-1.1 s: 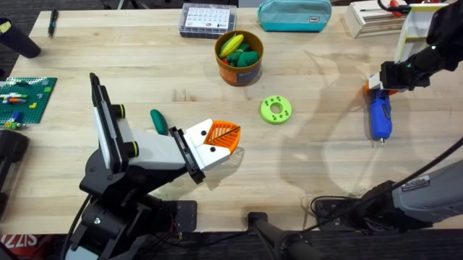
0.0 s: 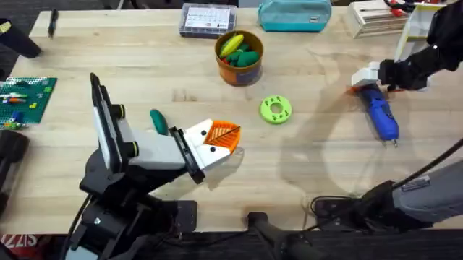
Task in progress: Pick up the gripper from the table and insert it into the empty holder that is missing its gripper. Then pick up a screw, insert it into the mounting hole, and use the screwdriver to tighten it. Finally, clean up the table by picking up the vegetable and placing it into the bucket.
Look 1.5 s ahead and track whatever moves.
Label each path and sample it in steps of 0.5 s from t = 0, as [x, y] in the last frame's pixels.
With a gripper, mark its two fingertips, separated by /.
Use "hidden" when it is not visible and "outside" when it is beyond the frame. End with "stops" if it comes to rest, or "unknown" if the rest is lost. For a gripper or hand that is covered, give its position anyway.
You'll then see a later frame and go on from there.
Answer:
right gripper: [349, 91]/[383, 90] [344, 96]/[371, 91] [343, 101]/[367, 94] [347, 100]/[367, 95]

